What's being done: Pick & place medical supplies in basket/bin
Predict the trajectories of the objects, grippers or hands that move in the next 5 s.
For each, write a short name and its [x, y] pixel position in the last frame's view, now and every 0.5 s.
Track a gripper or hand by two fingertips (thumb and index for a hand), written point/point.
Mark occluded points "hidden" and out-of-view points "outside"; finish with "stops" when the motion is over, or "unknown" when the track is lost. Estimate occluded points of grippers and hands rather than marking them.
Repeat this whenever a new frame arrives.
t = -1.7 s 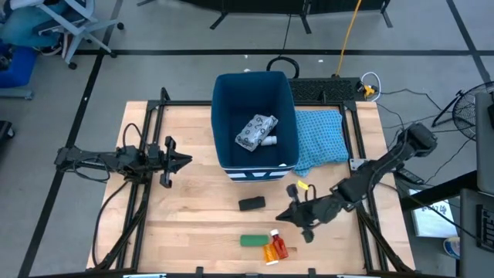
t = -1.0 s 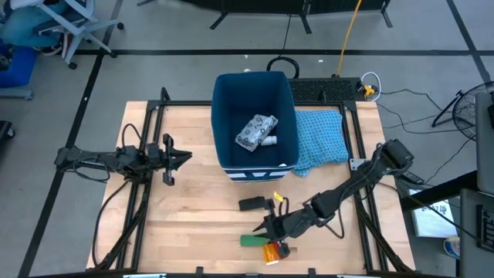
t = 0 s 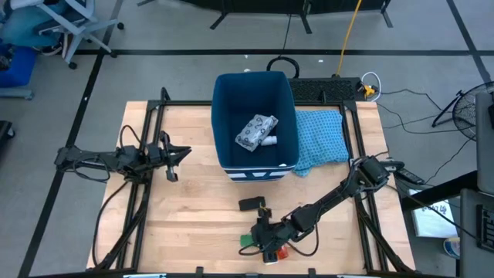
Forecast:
green bandage roll: [254, 240] [254, 233] [254, 226] [269, 214] [307, 195] [319, 180] [287, 144] [257, 105] [254, 115] [255, 125] [256, 124]
red bottle with white cap: [279, 246] [285, 244] [290, 242] stops
orange pill bottle: [270, 254] [274, 258] [278, 262] stops
robot's right gripper: [252, 244]/[251, 232] [256, 247]/[255, 235] [248, 239]/[247, 235] [277, 204]/[276, 199] [314, 194]/[312, 190] [319, 189]/[318, 185] [286, 149]/[286, 145] [254, 103]/[254, 100] [254, 123]/[254, 120] [262, 133]/[262, 131] [262, 134]/[262, 131]

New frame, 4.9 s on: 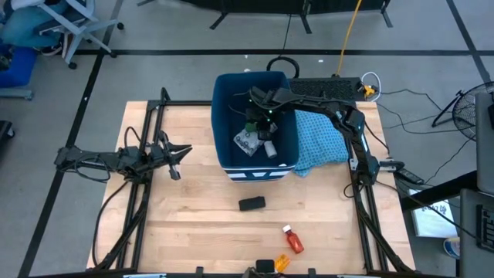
green bandage roll: [255, 126] [258, 118] [260, 111] stops
robot's left gripper: [191, 146]/[192, 148] [191, 146]/[192, 148] [191, 146]/[192, 148] [191, 146]/[192, 148] [191, 146]/[192, 148] [192, 146]/[192, 149] [189, 157]/[189, 160] [217, 169]/[218, 172] [250, 199]/[251, 202] [257, 206]/[258, 209] [253, 202]/[256, 216]
robot's right gripper: [263, 134]/[263, 132] [261, 130]/[262, 122] [267, 108]/[269, 96] [309, 104]/[311, 98] [321, 141]/[321, 141] [308, 153]/[308, 153] [308, 154]/[308, 154] [308, 154]/[308, 154] [305, 157]/[305, 157] [308, 157]/[308, 157] [310, 155]/[310, 155]

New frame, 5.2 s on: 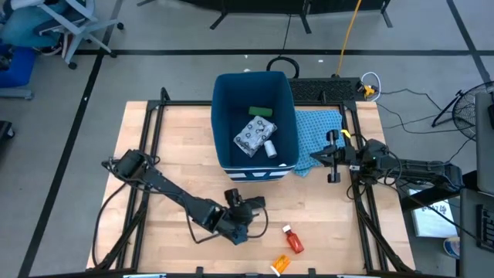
black bandage roll: [252, 203] [252, 203] [252, 203] [254, 202] [233, 189] [212, 176] [191, 164] [184, 130] [239, 99] [263, 112] [261, 120]
robot's left gripper: [249, 202]/[252, 219] [248, 196]/[252, 212] [248, 196]/[251, 211] [249, 199]/[251, 209] [248, 213]/[247, 218] [207, 171]/[206, 178] [194, 162]/[194, 168] [190, 133]/[191, 139] [234, 101]/[236, 107] [257, 111]/[258, 116] [254, 124]/[255, 128]

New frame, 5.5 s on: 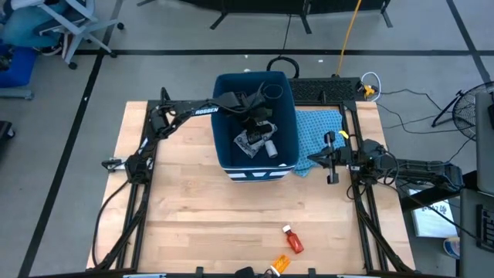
robot's left gripper: [253, 134]/[254, 138] [254, 127]/[256, 136] [243, 99]/[246, 118] [198, 125]/[199, 127] [202, 146]/[202, 146] [203, 155]/[203, 155] stops
robot's right gripper: [308, 157]/[308, 157] [308, 157]/[308, 157] [308, 157]/[308, 157] [307, 157]/[307, 157] [306, 158]/[306, 158] [307, 158]/[307, 158] [308, 146]/[308, 146] [299, 165]/[299, 165] [291, 209]/[293, 200] [292, 240]/[299, 230] [288, 246]/[297, 236]

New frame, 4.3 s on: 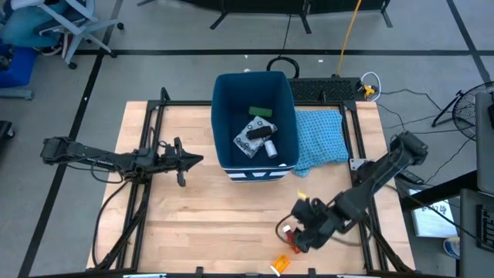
red bottle with white cap: [293, 240] [293, 240] [293, 240] hidden [286, 232] [288, 224] [313, 194] [327, 186] [331, 143] [301, 102] [249, 93]
robot's right gripper: [293, 235]/[299, 223] [292, 246]/[300, 236] [287, 244]/[296, 234] [288, 248]/[297, 237] [287, 237]/[291, 229] [285, 231]/[283, 221] [316, 194]/[313, 184] [325, 195]/[321, 186] [324, 156]/[325, 147] [304, 105]/[308, 95] [252, 100]/[253, 92]

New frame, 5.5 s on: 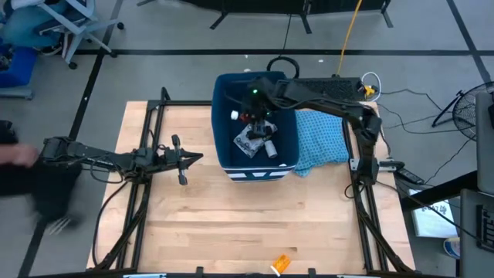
black bandage roll: [259, 132] [259, 132] [259, 132] hidden hidden hidden hidden hidden [264, 110] stops
red bottle with white cap: [244, 117] [249, 135] [249, 136] [249, 142] [250, 146] [252, 149] [252, 146] [252, 142] [251, 142] [248, 142] [246, 142]
person's hand: [36, 151]/[34, 162] [137, 76]/[134, 85] [223, 15]/[225, 18] [311, 10]/[318, 13] outside outside outside outside outside outside outside
robot's right gripper: [246, 121]/[246, 114] [253, 140]/[253, 134] [258, 146]/[258, 141] [264, 148]/[263, 142] [265, 154]/[263, 149] [264, 155]/[262, 149] [263, 138]/[261, 127] [267, 125]/[268, 112] [301, 99]/[304, 92] [321, 134]/[321, 134] [297, 154]/[297, 154]

